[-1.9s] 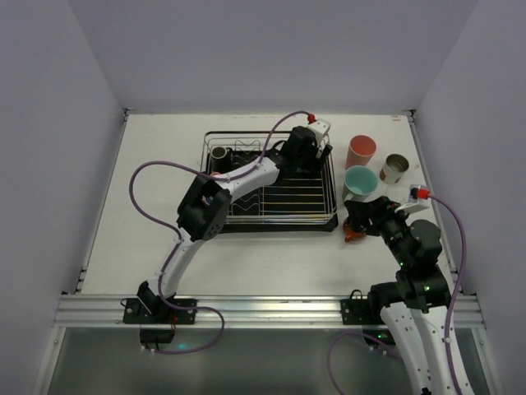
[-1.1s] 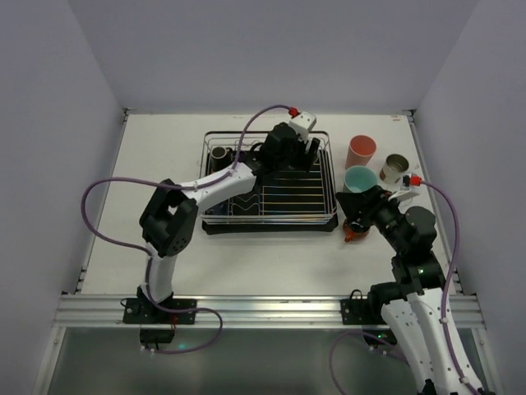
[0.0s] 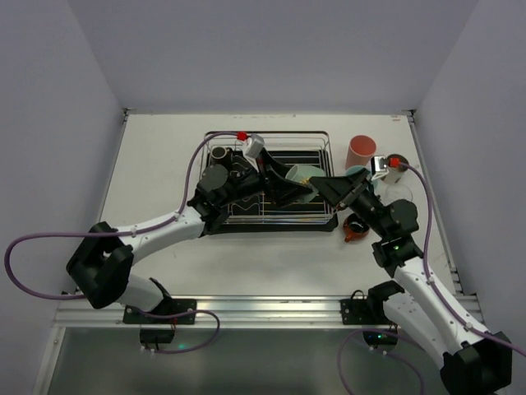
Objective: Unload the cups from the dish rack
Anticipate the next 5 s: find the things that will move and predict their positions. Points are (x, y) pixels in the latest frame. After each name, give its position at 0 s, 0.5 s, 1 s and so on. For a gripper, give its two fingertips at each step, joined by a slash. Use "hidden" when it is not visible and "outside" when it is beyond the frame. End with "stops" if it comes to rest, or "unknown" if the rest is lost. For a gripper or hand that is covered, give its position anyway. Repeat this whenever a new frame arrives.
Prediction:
wide pale green cup: (303, 183) (301, 189) (318, 191) (314, 239) (311, 260) hidden (311, 260) stops
robot's left gripper: (305, 175)/(311, 188) (302, 179)/(309, 195) (266, 169)/(282, 191) (215, 183)/(244, 189) (207, 192)/(237, 196) (208, 193)/(237, 197) (204, 192)/(233, 194) (202, 198)/(227, 200) (205, 197)/(224, 198) (203, 190)/(223, 191) (205, 178)/(225, 178)
robot's right gripper: (312, 179)/(311, 182) (306, 178)/(306, 179) (317, 186)/(317, 186) (302, 243)/(303, 243) (301, 257)/(302, 257) (297, 259)/(304, 257) (292, 254)/(308, 252) (295, 248)/(311, 246) (295, 248)/(310, 246) (281, 239)/(296, 236) (249, 219)/(262, 213)

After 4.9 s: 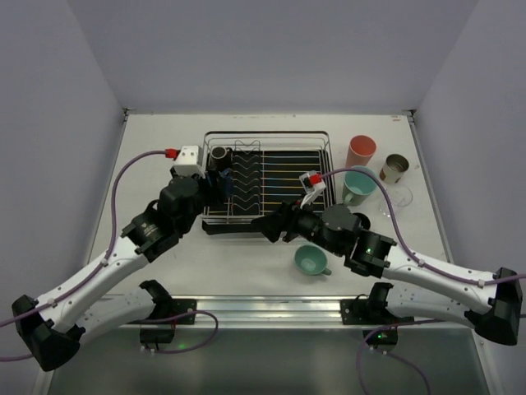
dark blue mug: (222, 184) (240, 186) (250, 188) (255, 212) (257, 248) hidden hidden (274, 267) stops
robot's left gripper: (204, 179)/(224, 179) (222, 178)/(237, 179) (237, 183)/(247, 186) (229, 184)/(245, 189) (191, 184)/(219, 185) (188, 188)/(219, 188) (191, 185)/(221, 184) (205, 184)/(228, 183) (213, 178)/(228, 177) (206, 178)/(225, 175) (209, 175)/(227, 172)
robot's right gripper: (253, 221)/(266, 216) (245, 211)/(254, 201) (249, 207)/(252, 202) (256, 211)/(256, 211) (255, 251)/(255, 251) (264, 270)/(264, 270) (264, 272)/(267, 270) (259, 271)/(272, 262) (272, 261)/(286, 251) (277, 262)/(291, 252) (277, 262)/(290, 253)

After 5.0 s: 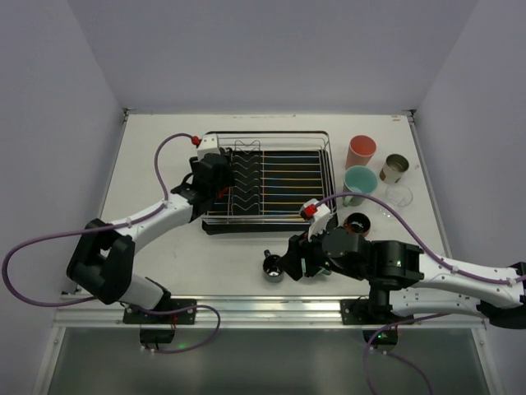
small orange cup: (219, 184) (219, 184) hidden hidden hidden hidden (236, 179) (246, 188) (249, 189) (335, 198) (383, 216)
robot's left gripper: (209, 175)/(227, 172) (207, 176)/(225, 173) (207, 178)/(226, 175) (211, 175)/(224, 173) (212, 171)/(226, 169) (207, 166)/(222, 163) (223, 169)/(234, 168) (238, 178)/(244, 179) (238, 177)/(242, 178) (192, 176)/(217, 185) (187, 201)/(214, 211)
robot's right gripper: (277, 262)/(290, 253) (277, 262)/(291, 253) (280, 263)/(293, 253) (280, 263)/(293, 253) (275, 261)/(288, 252) (260, 229)/(273, 223) (241, 211)/(251, 205) (244, 197)/(252, 191) (244, 191)/(244, 191) (324, 194)/(324, 194) (382, 209)/(383, 209)

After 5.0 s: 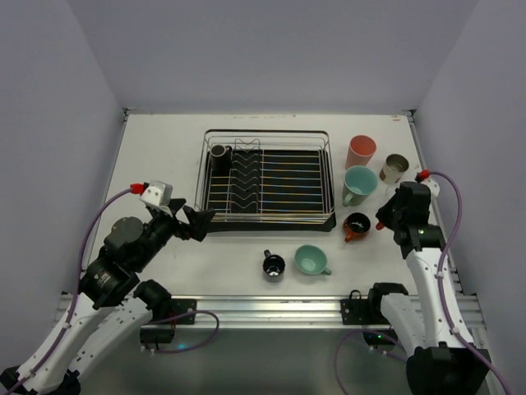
small orange cup: (387, 218) (384, 230) (383, 230) (383, 230) (383, 230) hidden hidden hidden hidden (383, 230) hidden
tall black mug: (220, 158) (220, 158) (220, 158) (220, 158) (220, 158) hidden hidden hidden hidden (223, 141) (244, 175)
robot's left gripper: (187, 201)/(214, 211) (186, 201)/(213, 211) (186, 201)/(213, 211) (189, 201)/(216, 211) (202, 176)/(232, 178) (209, 146)/(237, 146) (210, 147)/(233, 148) (212, 149)/(233, 149) (213, 148)/(230, 148) (201, 127)/(219, 124) (229, 164)/(239, 164)
robot's right gripper: (382, 210)/(382, 210) (380, 224)/(380, 224) (378, 226)/(379, 227) (378, 212)/(387, 221) (365, 196)/(375, 202) (344, 211)/(352, 212) (341, 213)/(348, 213) (340, 213)/(347, 214) (338, 214)/(346, 214) (304, 210)/(312, 209) (259, 193)/(265, 187)

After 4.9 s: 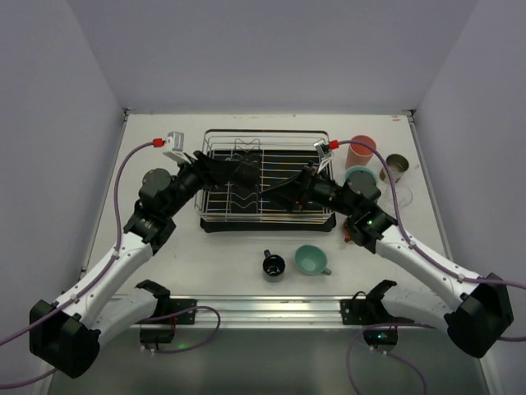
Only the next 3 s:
tall black mug: (244, 174) (244, 181) (239, 201) (237, 251) hidden (238, 259) (238, 259)
robot's left gripper: (228, 163)/(238, 162) (230, 168)/(236, 170) (192, 154)/(214, 157) (129, 177)/(162, 171) (116, 190)/(148, 181) (118, 191)/(150, 182) (125, 187)/(158, 180)
robot's right gripper: (263, 194)/(270, 188) (241, 186)/(244, 183) (237, 202)/(238, 201) (230, 260)/(232, 259) (227, 267)/(228, 266) (227, 271)/(235, 264) (235, 247)/(261, 226)

